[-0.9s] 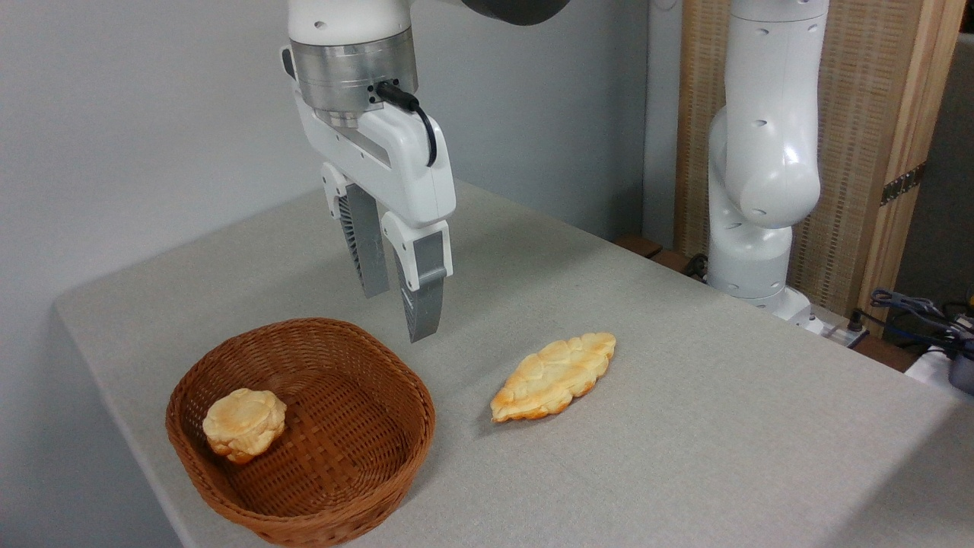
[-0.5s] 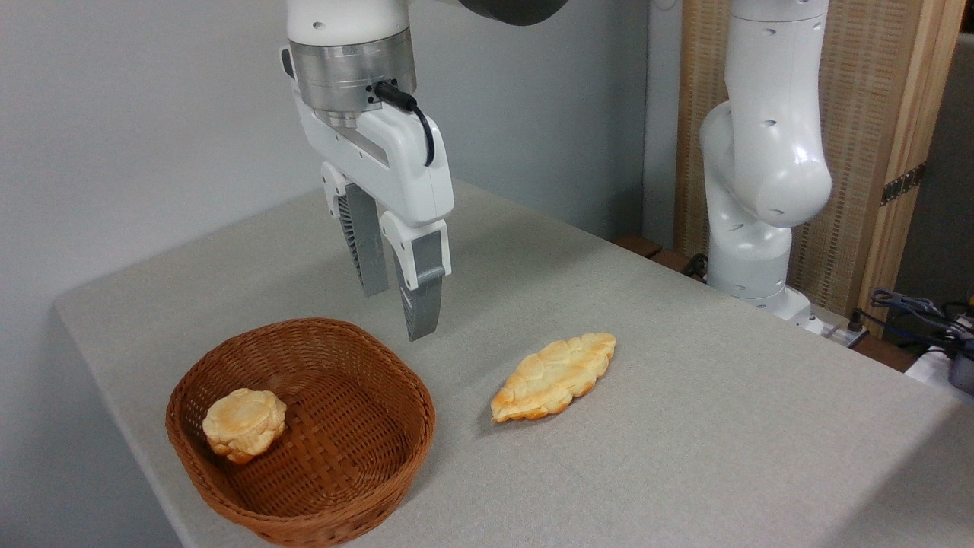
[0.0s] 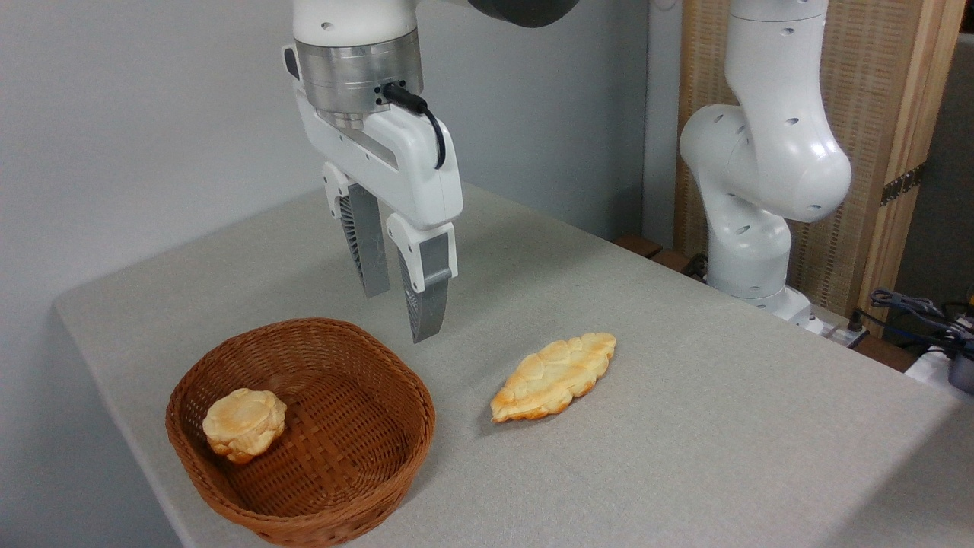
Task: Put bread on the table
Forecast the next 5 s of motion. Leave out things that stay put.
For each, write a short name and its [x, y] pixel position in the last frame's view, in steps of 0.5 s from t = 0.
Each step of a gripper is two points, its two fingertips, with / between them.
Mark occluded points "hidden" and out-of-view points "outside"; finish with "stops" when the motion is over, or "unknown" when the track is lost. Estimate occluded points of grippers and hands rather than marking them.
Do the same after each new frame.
round bread bun: [243, 425] [243, 425] [243, 425] [243, 425] [243, 425] [246, 427] [247, 430] [300, 388] [366, 334] [418, 311] [446, 334]
robot gripper: [377, 294]/[426, 338] [377, 294]/[426, 338] [364, 302]/[410, 346] [304, 339]/[336, 387] [266, 369]/[278, 418] [260, 401]/[269, 448] [260, 416]/[267, 450] [310, 374]/[322, 404] [373, 319]/[391, 347] [420, 292]/[442, 318] [443, 306]/[466, 330]

